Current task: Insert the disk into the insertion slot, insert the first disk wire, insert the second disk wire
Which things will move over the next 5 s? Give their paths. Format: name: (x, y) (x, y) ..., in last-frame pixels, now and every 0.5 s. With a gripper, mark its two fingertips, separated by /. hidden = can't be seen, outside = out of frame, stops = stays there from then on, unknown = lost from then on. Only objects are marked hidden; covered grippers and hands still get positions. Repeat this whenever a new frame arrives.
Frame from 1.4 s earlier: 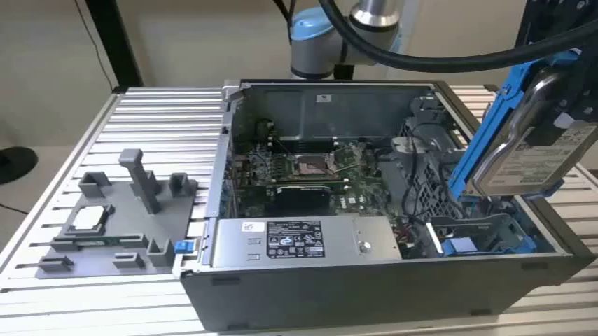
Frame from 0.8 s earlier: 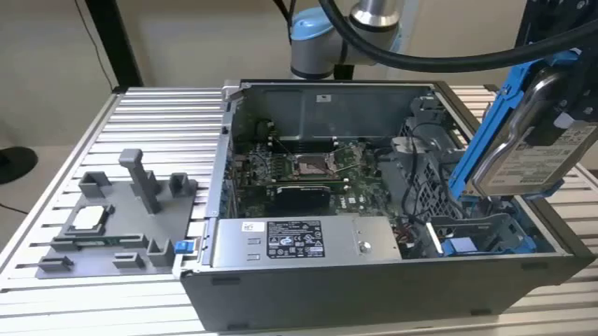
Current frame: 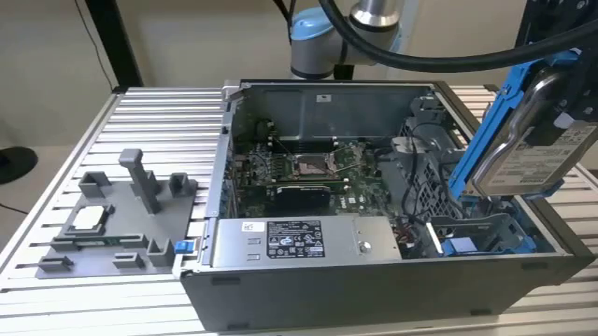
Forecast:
hard disk in blue caddy: (534, 131) (534, 136) (534, 141) (531, 147) (525, 154) (520, 160) (514, 166) (509, 173) (505, 179) (502, 184) (499, 191)
gripper: (527, 132)/(527, 132) (532, 137)/(532, 137) (530, 145)/(530, 145) (523, 153)/(523, 153) (518, 159)/(518, 159) (512, 163)/(512, 163) (507, 169)/(507, 169) (503, 175)/(503, 175) (499, 181)/(499, 181) (495, 186)/(495, 186) (491, 192)/(491, 192)

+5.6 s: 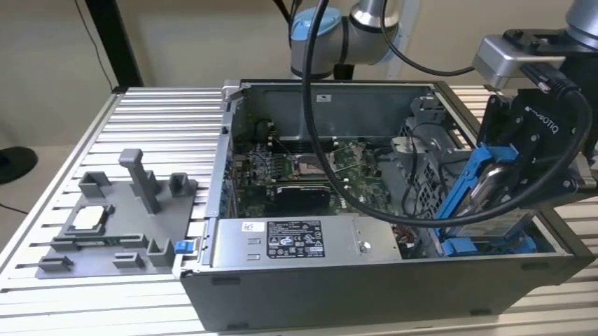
hard disk in blue caddy: (494, 199) (477, 228) (466, 245) stops
gripper: (487, 198)/(487, 198) (486, 199)/(486, 199) (475, 165)/(514, 223) (475, 164)/(514, 223) (480, 154)/(521, 212) (487, 140)/(531, 197) (494, 135)/(540, 192) (499, 129)/(545, 182) (494, 123)/(539, 174) (486, 123)/(529, 170) (478, 120)/(519, 165)

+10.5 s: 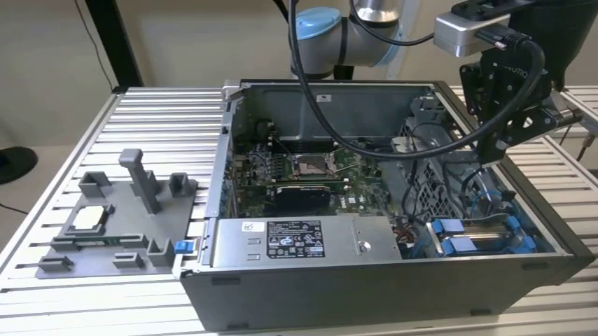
gripper: (467, 127)/(519, 169) (488, 155)/(488, 155) (489, 156)/(489, 156) (494, 161)/(494, 161) (500, 166)/(500, 166) stops

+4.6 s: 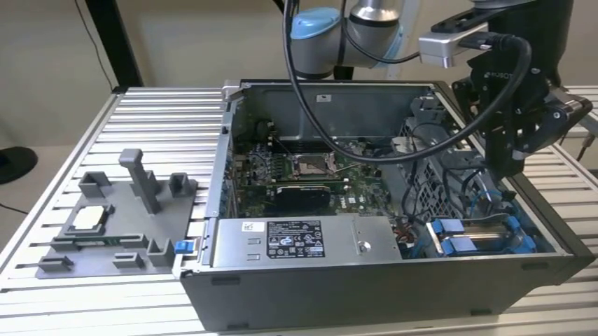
gripper: (503, 167)/(503, 167) (502, 167)/(502, 167) (473, 145)/(539, 175) (472, 145)/(538, 176) (499, 169)/(499, 169) (498, 169)/(498, 169) (497, 169)/(497, 169) (501, 174)/(501, 174) (501, 177)/(501, 177) (496, 175)/(496, 175) (494, 177)/(494, 177)

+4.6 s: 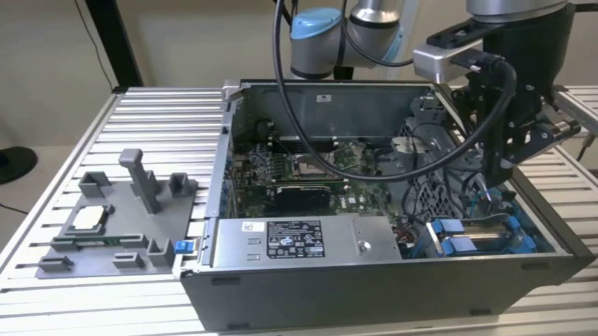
black disk wire: (466, 180) (466, 181) (465, 182) (464, 184) (463, 186) (461, 187) (459, 188) (456, 187) (455, 186) (456, 185) (461, 185)
gripper: (496, 175)/(496, 175) (494, 177)/(494, 177) (493, 182)/(493, 182) (492, 188)/(492, 188) (490, 192)/(490, 192) (488, 192)/(488, 192) (487, 187)/(487, 187) (480, 186)/(480, 186) (471, 186)/(471, 186) (476, 186)/(476, 186) (484, 187)/(484, 187)

